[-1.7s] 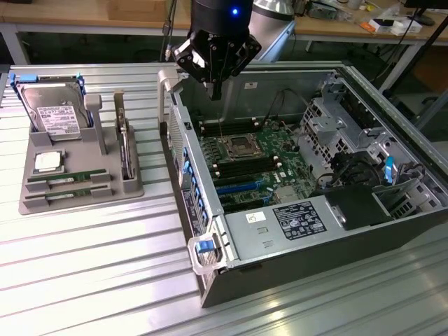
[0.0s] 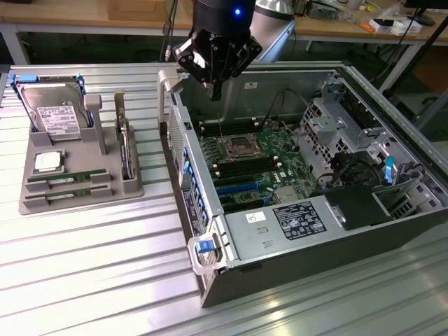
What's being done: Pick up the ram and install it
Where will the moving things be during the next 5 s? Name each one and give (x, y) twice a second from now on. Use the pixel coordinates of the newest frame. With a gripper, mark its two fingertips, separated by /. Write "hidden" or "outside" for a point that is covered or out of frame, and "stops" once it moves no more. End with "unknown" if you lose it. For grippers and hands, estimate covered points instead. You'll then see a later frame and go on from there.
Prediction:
gripper: (213, 97)/(213, 97) (204, 98)/(204, 98) (193, 99)/(192, 99) (181, 99)/(181, 99) (168, 101)/(167, 101) (156, 102)/(155, 102) (140, 103)/(140, 103) (126, 105)/(125, 105) (116, 106)/(115, 106) (101, 107)/(101, 107) (85, 110)/(84, 110)

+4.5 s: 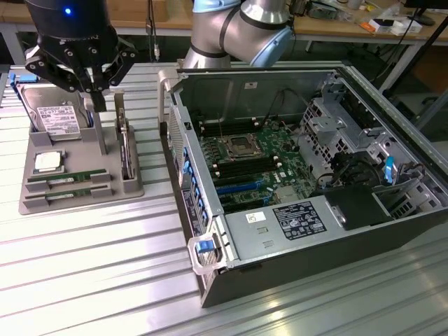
gripper: (101, 107)/(101, 107) (85, 110)/(84, 110) (74, 112)/(73, 112) (73, 114)/(72, 114) (72, 116)/(71, 116) (71, 117)/(71, 117) (70, 118)/(70, 118) (69, 118)/(69, 119) stops

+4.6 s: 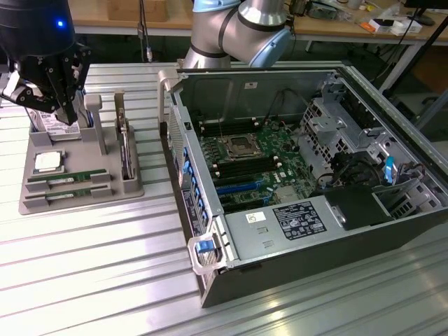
gripper: (67, 120)/(67, 120) (68, 121)/(68, 121) (69, 121)/(69, 122) (70, 122)/(70, 122) (71, 123)/(71, 123) (72, 123)/(71, 123) (72, 123)/(71, 123) (70, 117)/(70, 117) (67, 109)/(67, 109) stops

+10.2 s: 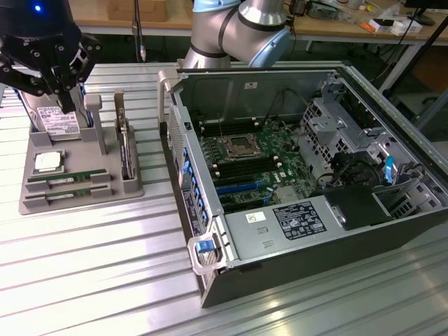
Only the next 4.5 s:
gripper: (67, 108)/(67, 108) (66, 111)/(66, 111) (60, 109)/(59, 109) (53, 109)/(52, 109) (46, 110)/(46, 110) (45, 113)/(45, 113) (53, 115)/(52, 115) (56, 116)/(56, 116) (56, 119)/(56, 119) (53, 123)/(52, 123)

